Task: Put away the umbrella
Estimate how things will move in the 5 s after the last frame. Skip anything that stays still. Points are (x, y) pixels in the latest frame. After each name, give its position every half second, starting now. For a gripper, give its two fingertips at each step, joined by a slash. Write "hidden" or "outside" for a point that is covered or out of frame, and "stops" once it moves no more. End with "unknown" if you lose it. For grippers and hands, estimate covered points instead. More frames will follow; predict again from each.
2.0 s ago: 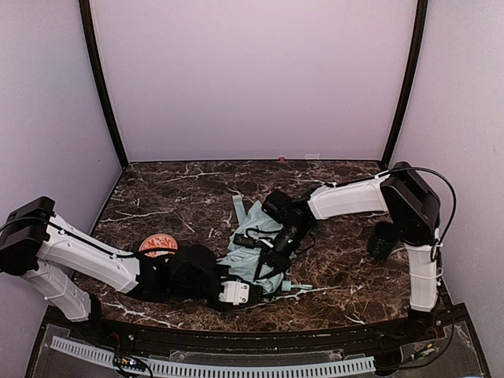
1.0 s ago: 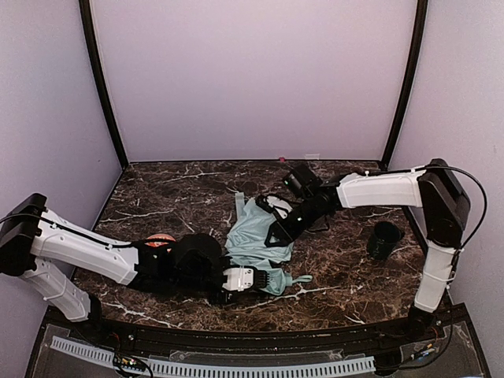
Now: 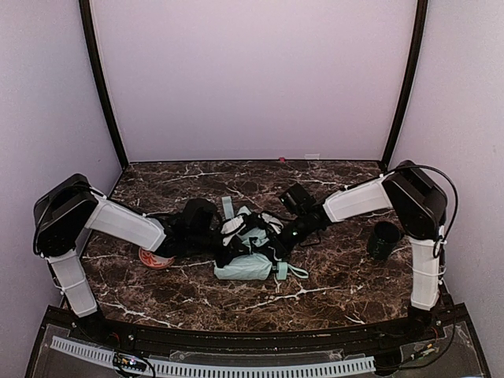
robot's left gripper: (250, 252)/(250, 252) (250, 256)/(250, 256) (250, 255)/(250, 256) (245, 241)/(251, 258) (245, 237)/(253, 251) (250, 248)/(251, 248) (251, 248)/(251, 249) (251, 250)/(251, 250) (252, 250)/(252, 250) (248, 236)/(254, 246) (207, 189)/(223, 198)
robot's right gripper: (259, 259)/(260, 257) (274, 227)/(280, 220) (257, 254)/(261, 247) (264, 249)/(264, 249) (262, 251)/(262, 251) (264, 252)/(264, 252) (274, 233)/(280, 227) (261, 275)/(260, 249) (258, 272)/(255, 254) (257, 271)/(256, 261) (256, 283)/(255, 275)

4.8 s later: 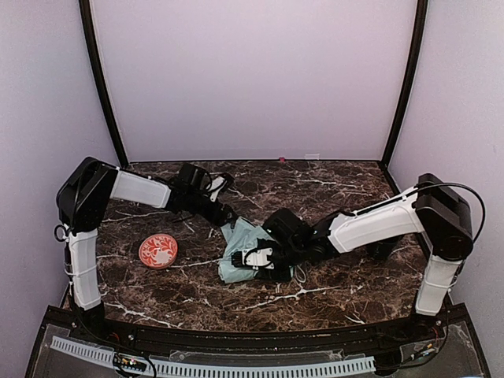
mint green folding umbrella: (252, 255) (246, 256) (244, 258) (246, 260) (249, 262) (255, 262) (261, 262) (259, 263) (259, 267) (259, 270) (255, 275)
robot's left gripper: (222, 207)/(236, 217) (201, 188)/(212, 202) (229, 250)/(231, 280) (236, 261)/(235, 281) (242, 275)/(242, 287) (253, 276)/(253, 284) (254, 276)/(254, 283) (252, 272)/(252, 283) (230, 239)/(235, 256) (249, 241)/(255, 249) (264, 244)/(264, 244)
robot's right gripper: (256, 278)/(256, 270) (248, 282)/(248, 275) (248, 281)/(248, 276) (251, 282)/(250, 278) (266, 264)/(269, 253) (276, 290)/(278, 266) (269, 287)/(269, 264) (266, 280)/(266, 266) (265, 288)/(265, 275) (264, 291)/(263, 279) (257, 290)/(255, 279)

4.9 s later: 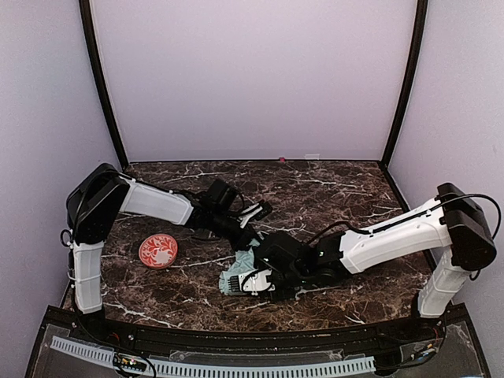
mint green folding umbrella: (255, 275) (257, 276) (254, 272) (250, 267) (251, 264) (258, 262) (265, 260) stops
robot's left gripper: (264, 246)/(264, 246) (263, 244)/(263, 244) (243, 204)/(257, 221) (220, 209)/(228, 242) (242, 261)/(234, 294) (252, 266)/(250, 280) (258, 265)/(257, 277) (259, 266)/(258, 274) (258, 265)/(257, 272) (257, 267)/(257, 273) (254, 263)/(253, 274)
robot's right gripper: (258, 290)/(257, 279) (258, 294)/(257, 284) (253, 288)/(253, 282) (252, 284)/(253, 281) (254, 282)/(254, 279) (267, 272)/(269, 267) (294, 237)/(302, 224) (270, 287)/(271, 261) (268, 283)/(268, 256) (270, 280)/(268, 249) (265, 271)/(265, 262)

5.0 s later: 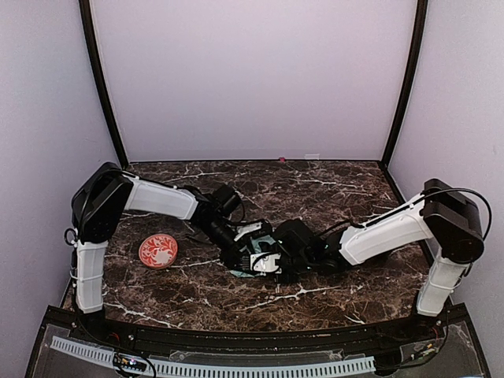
mint green folding umbrella: (264, 258) (281, 232) (288, 217) (286, 203) (283, 191) (284, 193) (291, 202) (298, 212) (282, 254) (267, 280) (266, 281)
robot's left gripper: (254, 262)/(253, 273) (226, 221)/(232, 241) (238, 219)/(241, 243) (256, 233)/(257, 255) (257, 227)/(260, 254) (261, 246)/(261, 246) (248, 251)/(248, 251) (256, 249)/(256, 249) (270, 213)/(270, 213) (259, 240)/(259, 240) (257, 265)/(257, 266)
robot's right gripper: (265, 271)/(265, 262) (272, 249)/(275, 241) (286, 214)/(290, 205) (286, 205)/(289, 195) (286, 188)/(289, 177) (287, 188)/(290, 178) (303, 186)/(304, 176) (307, 204)/(305, 193) (281, 268)/(276, 257) (267, 292)/(265, 284) (260, 283)/(261, 275)

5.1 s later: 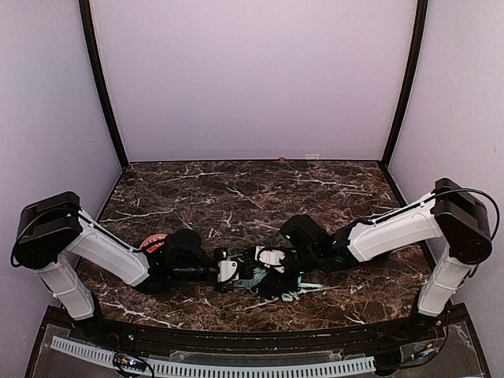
mint green folding umbrella: (265, 281) (269, 281) (274, 281) (275, 282) (277, 283) (275, 280) (273, 275) (281, 253) (291, 226) (289, 211) (284, 185)
robot's left gripper: (258, 269)/(258, 270) (262, 281)/(262, 281) (264, 280)/(264, 280) (264, 280)/(264, 280) (262, 282)/(262, 282) (262, 283)/(262, 283) (257, 283)/(257, 284) (242, 265)/(243, 274) (224, 239)/(232, 257) (230, 208)/(234, 228) (257, 214)/(254, 224)
robot's right gripper: (260, 284)/(261, 276) (264, 287)/(265, 279) (267, 286)/(271, 274) (275, 281)/(278, 266) (281, 281)/(287, 251) (271, 301)/(271, 268) (263, 281)/(263, 273) (272, 265)/(274, 255) (286, 231)/(289, 220) (286, 220)/(288, 208) (283, 193)/(284, 181)

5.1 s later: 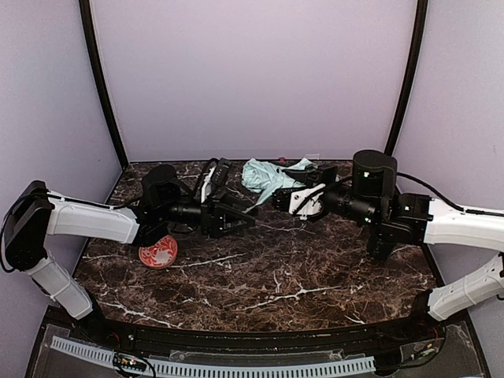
mint green folding umbrella: (283, 180) (282, 180) (281, 185) (282, 189) (290, 182) (296, 170) (289, 170) (285, 169) (285, 170) (286, 177) (289, 181)
robot's left gripper: (257, 212)/(253, 222) (252, 216)/(250, 220) (249, 209)/(249, 209) (254, 223)/(254, 223) (262, 250)/(259, 266) (215, 192)/(224, 215) (246, 197)/(245, 201) (256, 202)/(247, 203) (251, 201)/(251, 201) (238, 184)/(239, 185) (254, 220)/(254, 221)
robot's right gripper: (281, 186)/(283, 174) (280, 187)/(281, 174) (281, 187)/(283, 175) (271, 198)/(274, 187) (285, 177)/(289, 167) (289, 176)/(293, 165) (283, 181)/(285, 170) (279, 176)/(281, 164) (280, 177)/(283, 165) (280, 185)/(284, 174) (279, 183)/(283, 172)

